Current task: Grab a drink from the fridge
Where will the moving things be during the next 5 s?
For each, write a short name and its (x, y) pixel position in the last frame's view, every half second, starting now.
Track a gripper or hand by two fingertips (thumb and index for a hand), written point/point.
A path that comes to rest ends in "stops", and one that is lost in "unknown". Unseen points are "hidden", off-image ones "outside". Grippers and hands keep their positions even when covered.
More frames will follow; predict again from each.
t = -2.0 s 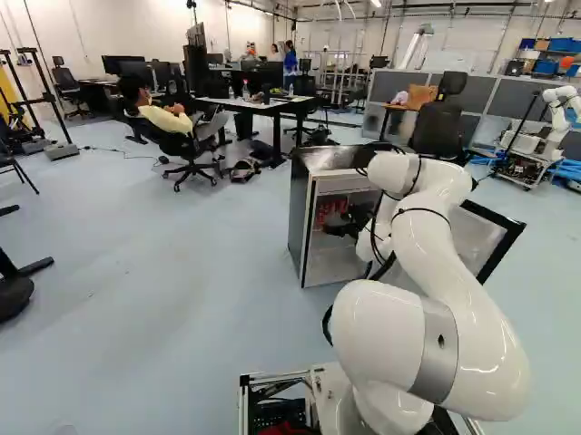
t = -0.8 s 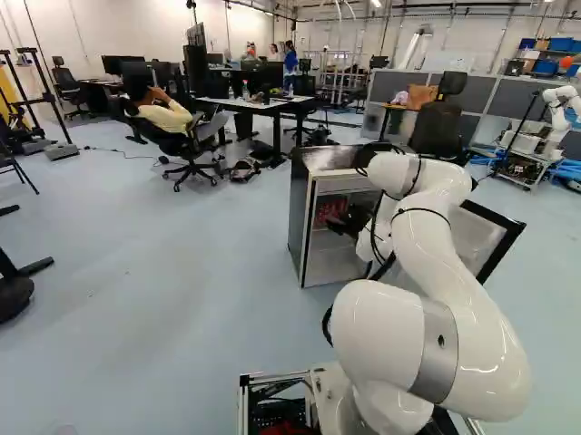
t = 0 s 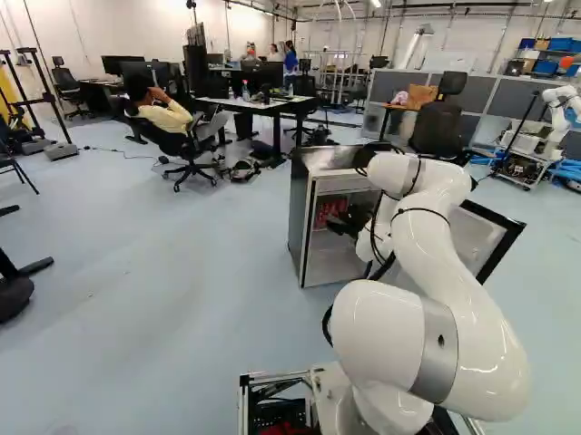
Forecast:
robot's right gripper: (321, 218)/(332, 213) (319, 218)/(330, 213) (315, 219)/(326, 214) (312, 218)/(322, 213) (310, 217)/(320, 212) (309, 217)/(319, 211) (309, 217)/(319, 212) (309, 218)/(319, 212) (309, 218)/(319, 212) (310, 217)/(317, 213) (313, 221)/(320, 217)

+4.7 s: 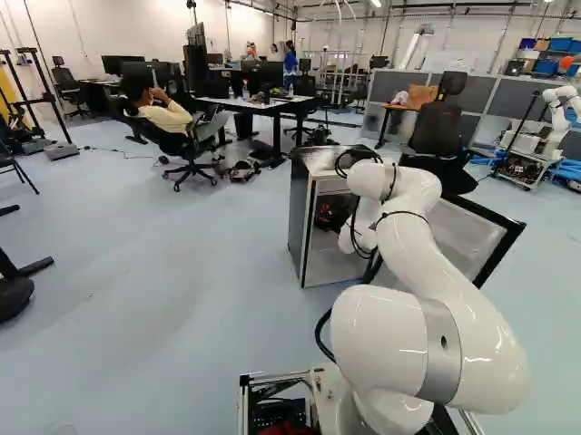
red soda can: (326, 214) (330, 216) (334, 219) (341, 219) (348, 220) (351, 218) (354, 213) (357, 208) (360, 202) (361, 195) (361, 189)
gray game controller: hidden hidden hidden hidden (16, 430) (12, 417) (4, 416) hidden hidden hidden hidden
hand on the left: outside outside outside outside (5, 421)/(11, 399) (2, 399)/(16, 389) (0, 396)/(16, 390) outside outside outside outside
robot's right gripper: (311, 218)/(317, 214) (316, 221)/(323, 218) (327, 220)/(334, 217) (333, 219)/(340, 217) (340, 219)/(349, 217) (345, 217)/(355, 216) (347, 211)/(357, 211) (351, 208)/(362, 208) (353, 200)/(364, 200) (354, 192)/(366, 192) (356, 185)/(367, 185)

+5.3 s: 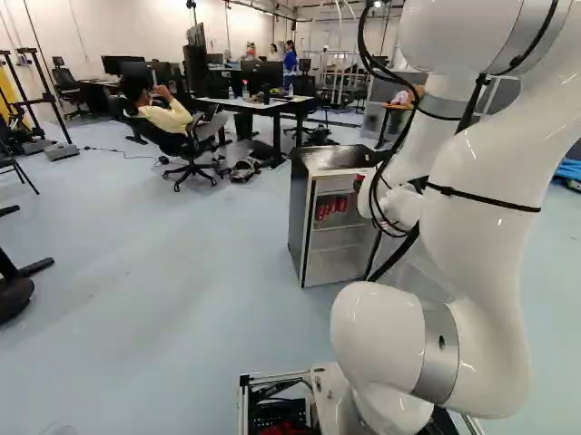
red soda can: (361, 186) (361, 178) (362, 171) (362, 165) (360, 160) (356, 158) (351, 157) hidden hidden hidden hidden
robot's right gripper: (355, 181)/(367, 181) (355, 175)/(367, 174) (355, 169)/(366, 168) (355, 164)/(366, 162) (353, 158)/(365, 157) (348, 158)/(359, 156) (343, 155)/(354, 154) (342, 155)/(352, 154) (340, 156)/(351, 156) (337, 156)/(354, 155) (333, 158)/(363, 156)

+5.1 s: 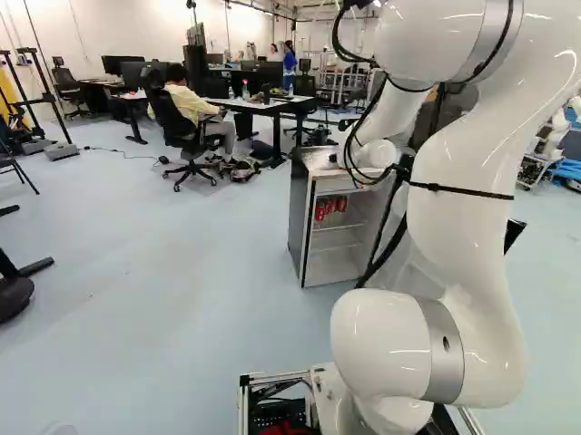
robot's right gripper: (334, 158)/(364, 157) (343, 160)/(375, 160) (359, 159)/(393, 161) (374, 165)/(409, 171) (386, 168)/(422, 178) (397, 166)/(433, 179) (406, 165)/(442, 180) (413, 166)/(448, 184) (423, 168)/(458, 187) (432, 170)/(467, 190) (443, 170)/(478, 190)

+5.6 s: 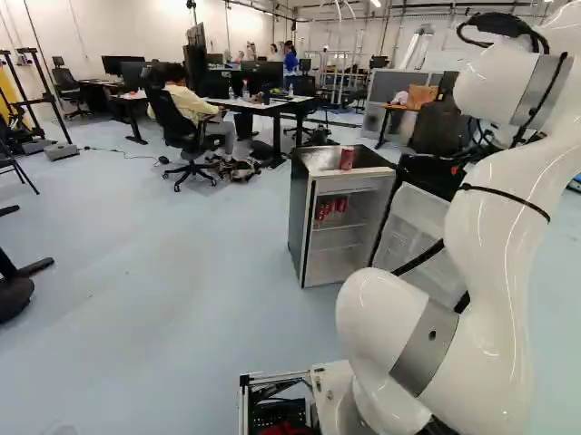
mini fridge door: (438, 246) (438, 246) (438, 246) (438, 246) (438, 246) (437, 247) (432, 249) (424, 253) (417, 255) (411, 256) (402, 258)
robot's right gripper: (452, 174)/(487, 195) (455, 181)/(489, 202) (451, 189)/(484, 210) (450, 192)/(482, 213) (449, 193)/(481, 215) (446, 194)/(479, 217) (443, 196)/(477, 218) (439, 197)/(473, 220) (435, 199)/(469, 222) (429, 200)/(463, 224) (423, 202)/(458, 225)

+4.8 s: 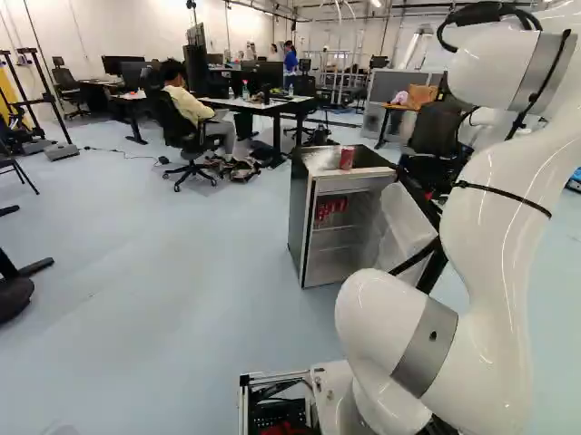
mini fridge door: (407, 257) (396, 259) (385, 260) (376, 260) (366, 258) (360, 256) (358, 255) stops
robot's right gripper: (426, 201)/(460, 225) (419, 203)/(453, 226) (410, 203)/(444, 227) (400, 204)/(435, 227) (391, 205)/(426, 227) (390, 207)/(425, 229) (391, 212)/(427, 232) (387, 214)/(425, 229) (381, 215)/(421, 222) (381, 212)/(419, 211) (380, 215)/(414, 206)

